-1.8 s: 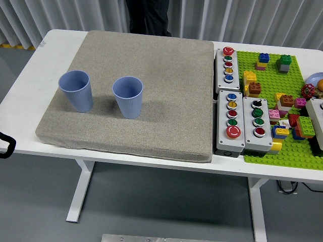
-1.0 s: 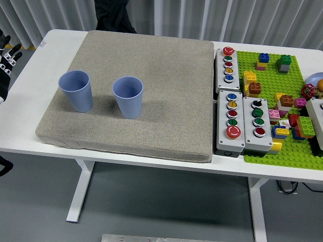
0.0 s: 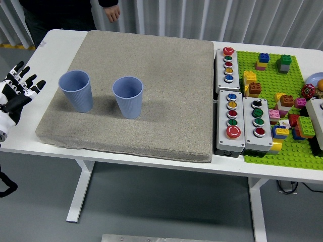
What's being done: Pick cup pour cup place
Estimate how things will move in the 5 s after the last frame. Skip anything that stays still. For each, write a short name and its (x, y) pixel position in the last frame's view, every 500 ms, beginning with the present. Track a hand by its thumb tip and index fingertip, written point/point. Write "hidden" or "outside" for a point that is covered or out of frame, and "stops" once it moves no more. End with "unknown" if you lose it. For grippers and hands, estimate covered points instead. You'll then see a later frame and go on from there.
white and black robot hand: (44, 82)/(36, 76) (54, 91)/(42, 80) (63, 99)/(47, 81) (69, 105)/(52, 82) (74, 108)/(57, 84) (79, 108)/(61, 84) (83, 105)/(63, 83) (86, 100)/(66, 82) (88, 100)/(68, 82) (90, 99)/(71, 81) (93, 95)/(75, 80)
human hand on the left: outside outside outside (10, 16)/(10, 20) (22, 10)/(23, 15) outside outside outside outside outside outside
human hand on the right: (107, 16)/(112, 22) (71, 8)/(75, 14) (56, 7)/(60, 13) (74, 12)/(77, 18) (116, 11)/(118, 18) (142, 8)/(143, 13) (147, 4)/(150, 9) (171, 1)/(175, 2) outside outside outside

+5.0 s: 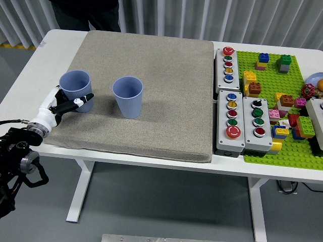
blue ribbed plastic cup: (78, 90) (78, 91) (77, 91) (75, 91) (66, 67) (86, 52) (97, 53) (103, 58) (103, 64) stops
white and black robot hand: (93, 95)/(75, 80) (95, 96)/(78, 80) (94, 95)/(79, 81) (92, 92)/(76, 81) (85, 72)/(68, 56) (102, 66)/(84, 38) (111, 71)/(96, 38) (113, 76)/(104, 42) (111, 81)/(106, 48) (109, 81)/(107, 48) (110, 81)/(109, 49)

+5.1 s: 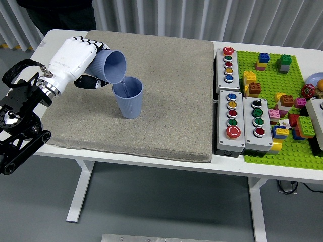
blue ribbed plastic cup: (105, 65) (107, 65) (109, 65) (109, 64) (110, 63) (110, 58) (108, 57) (93, 42) (70, 44) (68, 70) (73, 77)
white and black robot hand: (110, 82)/(110, 49) (111, 81)/(112, 49) (111, 81)/(114, 49) (110, 79)/(115, 48) (111, 78)/(116, 47) (110, 74)/(116, 41) (110, 74)/(114, 41) (106, 59)/(91, 25) (91, 51)/(67, 29) (86, 69)/(69, 60) (90, 77)/(74, 68)

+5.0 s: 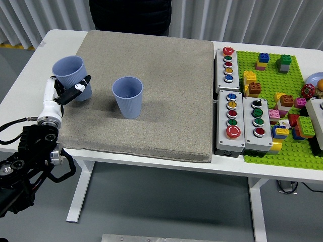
blue ribbed plastic cup: (73, 77) (79, 89) (80, 90) (81, 91) (81, 92) (81, 94) stops
white and black robot hand: (90, 77)/(74, 68) (96, 89)/(81, 80) (97, 90)/(82, 81) (98, 93)/(83, 81) (98, 94)/(82, 82) (97, 96)/(79, 83) (97, 102)/(73, 84) (85, 105)/(62, 83) (64, 94)/(38, 69) (9, 43)/(6, 34) outside

